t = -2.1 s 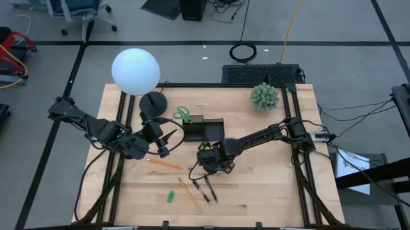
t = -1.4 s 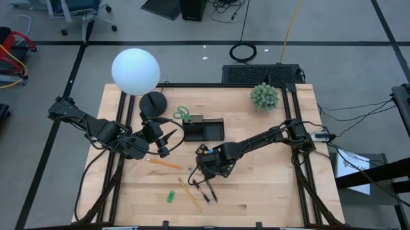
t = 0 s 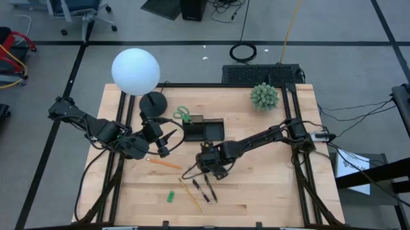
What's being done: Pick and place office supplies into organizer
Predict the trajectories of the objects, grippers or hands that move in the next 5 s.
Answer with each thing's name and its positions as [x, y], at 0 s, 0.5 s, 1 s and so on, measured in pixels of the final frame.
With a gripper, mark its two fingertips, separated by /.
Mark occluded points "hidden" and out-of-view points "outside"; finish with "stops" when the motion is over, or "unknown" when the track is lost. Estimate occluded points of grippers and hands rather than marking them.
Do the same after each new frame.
blue sticky note pad: hidden [212, 157] [213, 160] [213, 160] [212, 160] [213, 161] [215, 160] [217, 158] [219, 157] stops
robot's right gripper: [211, 167]/[205, 154] [207, 167]/[206, 153] [213, 167]/[209, 153] [216, 165]/[212, 152] [215, 163]/[213, 156] [214, 160]/[214, 159] [213, 159]/[213, 159] [215, 156]/[215, 156] [212, 153]/[212, 153] stops

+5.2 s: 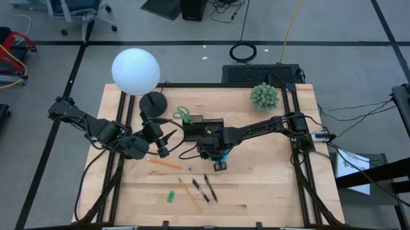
robot's right gripper: [212, 156]/[211, 155] [207, 161]/[205, 153] [208, 160]/[206, 153] [211, 158]/[209, 151] [210, 156]/[210, 155] [209, 155]/[209, 154] [213, 155]/[212, 151] [218, 158]/[221, 147] [218, 161]/[225, 148] [219, 161]/[225, 148] [223, 158]/[229, 144]

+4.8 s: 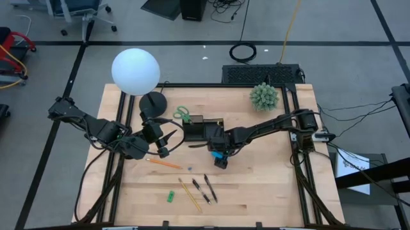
blue sticky note pad: [219, 151] hidden hidden hidden [219, 140] [215, 131] [212, 124] [211, 124] [212, 127] stops
robot's right gripper: [222, 160]/[227, 147] [225, 156]/[230, 144] [226, 151]/[228, 147] [223, 150]/[223, 149] [220, 145]/[220, 145] [213, 136]/[213, 136] [212, 123]/[212, 122] [211, 127]/[211, 125] [211, 130]/[212, 123] [212, 133]/[213, 121] [205, 137]/[207, 126]

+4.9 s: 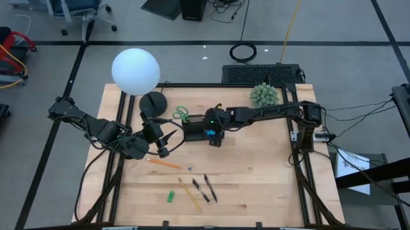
robot's left gripper: [173, 120]/[177, 129] [174, 123]/[178, 132] [176, 129]/[179, 138] [174, 140]/[176, 151] [170, 143]/[172, 152] [175, 151]/[173, 161] [178, 158]/[174, 166] [181, 158]/[176, 165] [181, 156]/[175, 161] [191, 164]/[184, 168] [191, 166]/[184, 169]
robot's right gripper: [206, 136]/[208, 125] [204, 143]/[206, 132] [207, 160]/[207, 149] [207, 175]/[204, 164] [206, 172]/[203, 160] [209, 147]/[210, 136] [219, 140]/[222, 129] stops

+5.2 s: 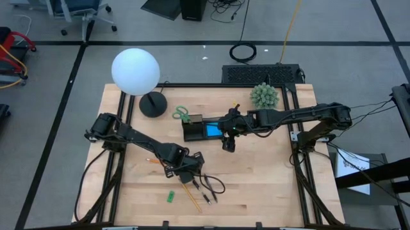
robot's left gripper: [193, 167]/[186, 170] [194, 166]/[187, 170] [193, 168]/[186, 171] [193, 168]/[186, 171] [191, 169]/[188, 170] [190, 169]/[189, 170] [191, 169]/[189, 169] [191, 165]/[189, 166] [188, 162]/[187, 163] [191, 162]/[189, 163] [187, 157]/[185, 158]

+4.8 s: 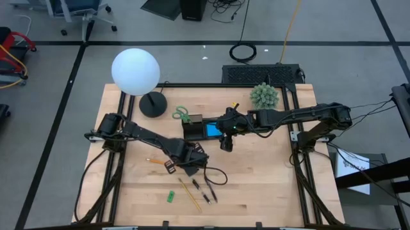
robot's left gripper: [188, 159]/[186, 160] [188, 152]/[186, 153] [193, 139]/[192, 140] [193, 132]/[192, 133] [192, 127]/[191, 128] [192, 126]/[191, 127] [191, 126]/[190, 127] [192, 125]/[189, 130] [191, 125]/[188, 131] [188, 137]/[184, 143] [187, 141]/[185, 149]

